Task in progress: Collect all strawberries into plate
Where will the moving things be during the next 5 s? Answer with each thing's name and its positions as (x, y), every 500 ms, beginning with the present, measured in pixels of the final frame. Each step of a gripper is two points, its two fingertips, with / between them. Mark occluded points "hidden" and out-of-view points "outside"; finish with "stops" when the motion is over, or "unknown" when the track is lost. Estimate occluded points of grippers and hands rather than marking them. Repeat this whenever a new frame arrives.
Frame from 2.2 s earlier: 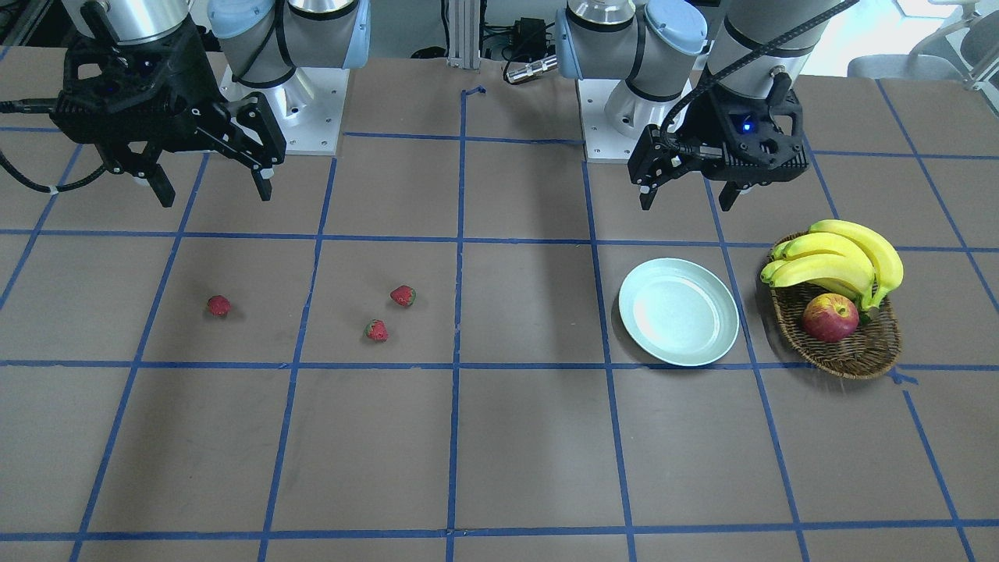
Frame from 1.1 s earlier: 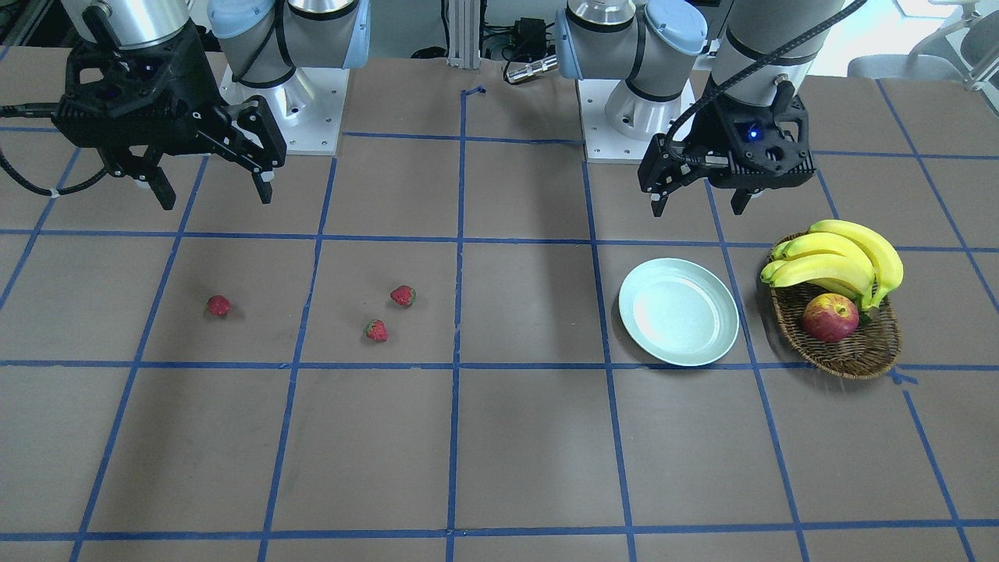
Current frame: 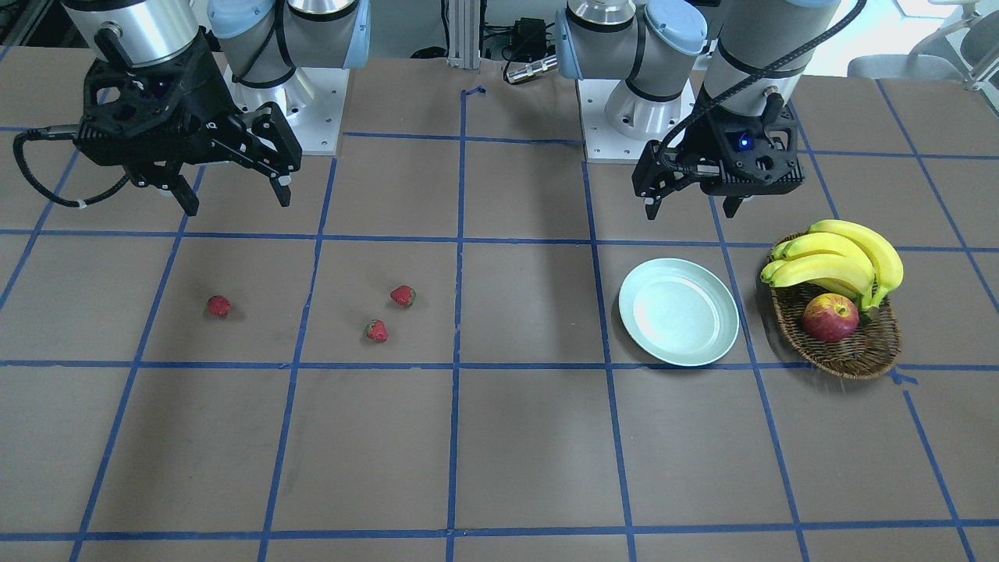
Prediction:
robot's right gripper: (284, 202)/(199, 210) (289, 202)/(205, 212) (285, 200)/(200, 208) (312, 215)/(232, 218) (402, 295)/(339, 283) (414, 306)/(364, 290) (420, 301)/(375, 287) (420, 304)/(382, 293) (412, 305)/(390, 298) (437, 312)/(419, 307) (524, 321)/(505, 315)

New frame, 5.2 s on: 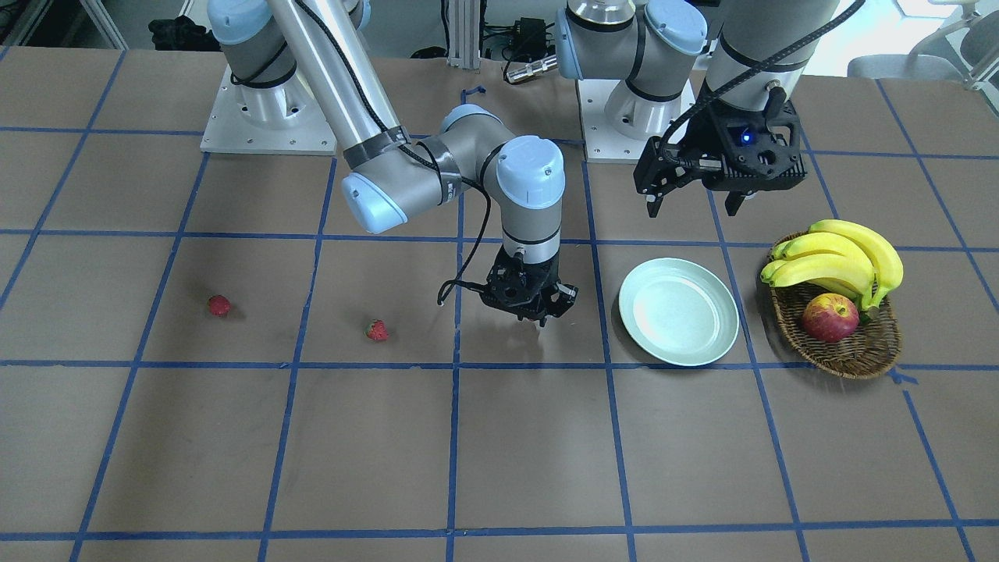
red strawberry: (376, 331) (376, 331) (376, 331) (376, 331) (376, 331) (376, 331) (384, 329) (414, 321) (445, 313) (474, 303) (499, 291)
robot's right gripper: (540, 320)/(522, 315) (552, 309)/(514, 298) (479, 309)/(423, 292) (386, 331)/(328, 322) (390, 323)/(334, 329) (404, 313)/(352, 330) (403, 320)/(357, 338) (391, 328)/(369, 336) (423, 325)/(403, 330) (496, 295)/(477, 297) (510, 293)/(489, 293)

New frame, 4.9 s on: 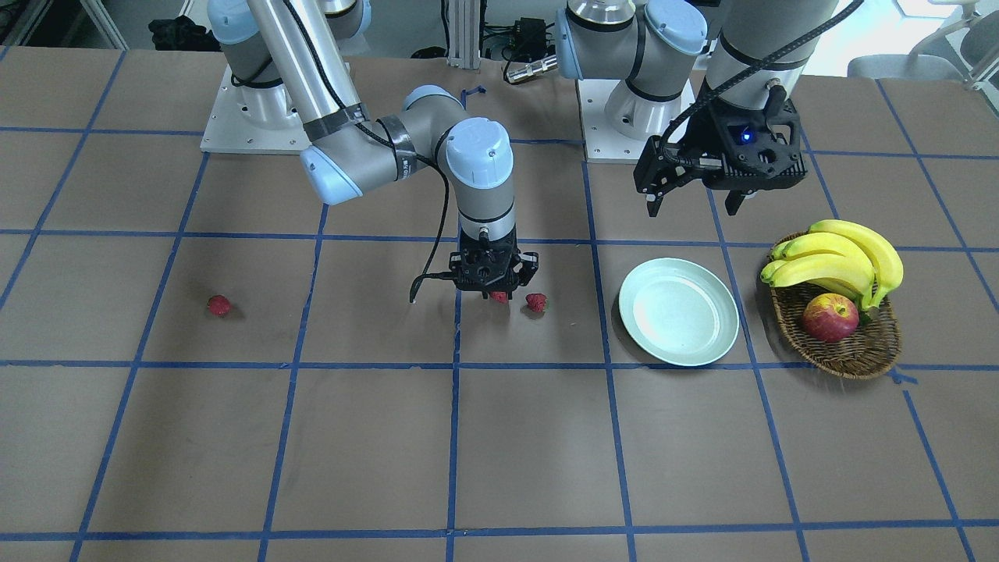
red strawberry: (219, 306) (219, 306) (219, 306) (219, 306) (219, 306) (219, 306) (219, 306) (219, 306) (225, 312) (263, 320) (392, 331)
robot's right gripper: (508, 294)/(488, 294) (515, 286)/(463, 288) (381, 309)/(322, 311) (269, 318)/(212, 312) (241, 311)/(186, 304) (247, 307)/(195, 300) (242, 310)/(203, 304) (239, 311)/(211, 307) (231, 312)/(209, 308) (263, 324)/(240, 321) (392, 336)/(369, 331)

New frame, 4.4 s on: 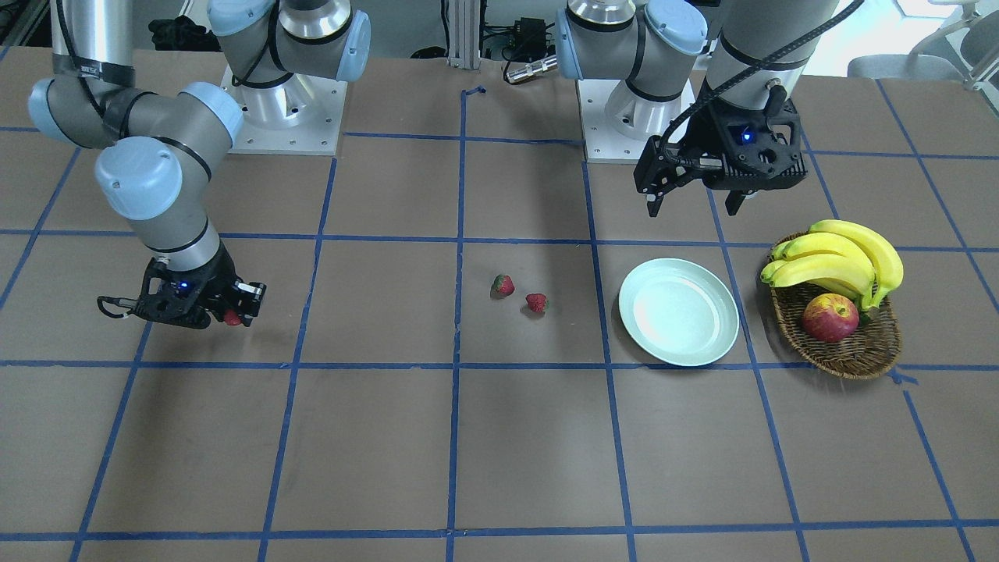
red strawberry: (231, 317) (360, 328) (429, 332) (464, 330) (499, 328) (512, 328) stops
robot's left gripper: (726, 211)/(654, 213) (725, 211)/(654, 213) (725, 211)/(654, 213) (725, 211)/(654, 213) (726, 210)/(655, 213) (725, 210)/(654, 213) (723, 213)/(652, 215) (706, 231)/(639, 233) (650, 258)/(590, 259) (596, 283)/(543, 280) (575, 298)/(526, 295)
robot's right gripper: (245, 320)/(222, 317) (355, 335)/(332, 330) (483, 338)/(461, 333) (516, 325)/(494, 321) (528, 317)/(487, 309) (478, 309)/(422, 301) (324, 301)/(256, 294) (264, 240)/(177, 237) (296, 194)/(208, 211) (294, 170)/(208, 183) (283, 149)/(196, 159)

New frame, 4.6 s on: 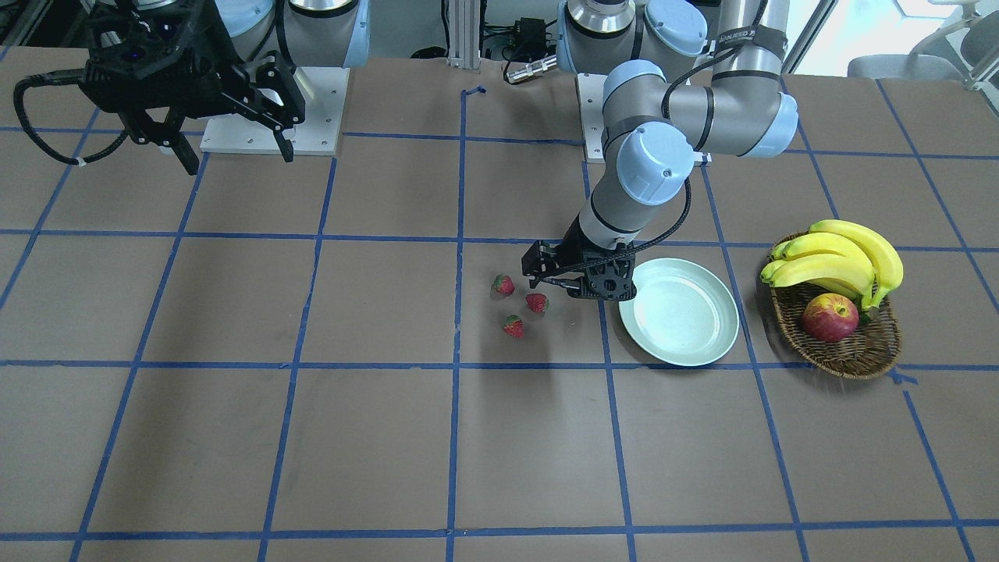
red strawberry: (535, 303) (537, 303) (539, 304) (558, 306) (626, 310) (694, 314) hidden hidden hidden hidden (681, 311)
robot's left gripper: (586, 287)/(535, 285) (571, 301)/(523, 299) (557, 305)/(521, 303) (548, 307)/(529, 306) (601, 315)/(579, 315) (706, 310)/(684, 313) (713, 319)/(693, 322) (727, 312)/(689, 319) (720, 319)/(665, 326) (618, 334)/(565, 340) (556, 330)/(506, 337)
robot's right gripper: (290, 161)/(203, 173) (283, 145)/(196, 155) (266, 129)/(177, 135) stops

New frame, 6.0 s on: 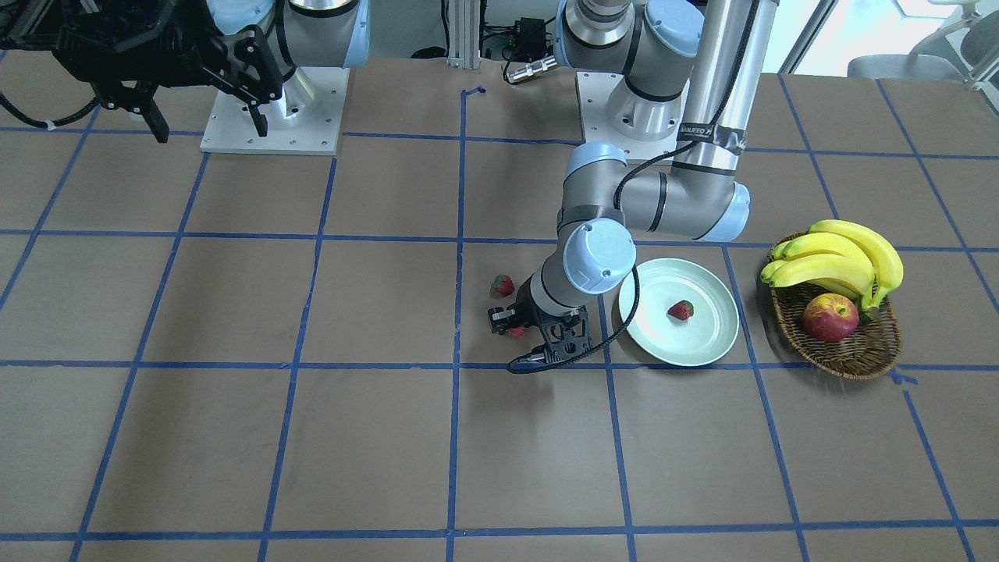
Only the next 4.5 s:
red strawberry: (512, 328) (566, 327) (620, 327) (657, 322) (646, 309) (638, 310) stops
robot's left gripper: (523, 323)/(500, 330) (524, 330)/(507, 335) (598, 334)/(579, 340) (672, 314)/(653, 319) (689, 301)/(653, 310) (647, 313)/(593, 322) (546, 283)/(497, 301) (522, 267)/(482, 295) (513, 274)/(488, 293) (508, 282)/(495, 292)

